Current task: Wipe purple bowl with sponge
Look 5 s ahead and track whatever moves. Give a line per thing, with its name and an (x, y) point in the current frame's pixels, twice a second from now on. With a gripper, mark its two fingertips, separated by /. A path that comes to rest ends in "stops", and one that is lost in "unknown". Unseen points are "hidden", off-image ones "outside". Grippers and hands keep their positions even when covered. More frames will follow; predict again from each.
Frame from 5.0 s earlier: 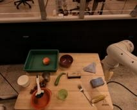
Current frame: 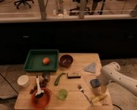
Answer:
blue-gray sponge: (97, 83) (97, 83) (97, 83) (98, 83) (98, 83) (98, 83) (98, 83) (99, 83) (99, 84) (99, 84) (98, 86)
robot gripper: (103, 93)/(99, 80) (103, 94)/(99, 81) (104, 94)/(99, 81) (104, 95)/(99, 81) (104, 95)/(99, 81) (104, 96)/(100, 82) (105, 96)/(100, 82) (105, 97)/(100, 82) (104, 96)/(100, 82) (103, 94)/(99, 82) (102, 92)/(99, 83)

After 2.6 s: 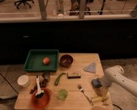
blue-gray sponge: (98, 83) (98, 83) (99, 83) (99, 84) (99, 84) (98, 85) (97, 83) (96, 80) (95, 78) (94, 75) (93, 73)
robot gripper: (104, 96)/(100, 82) (105, 97)/(100, 82) (105, 97)/(100, 82) (104, 95)/(100, 81) (103, 93)/(99, 82) (102, 92)/(98, 83) (100, 89)/(97, 80) (99, 86)/(96, 78) (98, 84)/(95, 75) (97, 81)/(94, 73) (96, 79)/(93, 70)

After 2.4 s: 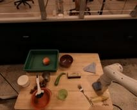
blue-gray sponge: (98, 86) (97, 83) (96, 81) (95, 78) (94, 76) (93, 73) (92, 71) (91, 69) (90, 66) (89, 64) (88, 61)
robot gripper: (102, 92)/(99, 83) (101, 89)/(98, 81) (100, 87)/(97, 78) (98, 84)/(96, 76) (97, 82)/(95, 73) (96, 79)/(94, 71) (95, 76)/(93, 68) (93, 74)/(91, 66) (92, 71)/(90, 64) (91, 69)/(89, 61) (90, 66)/(88, 59)

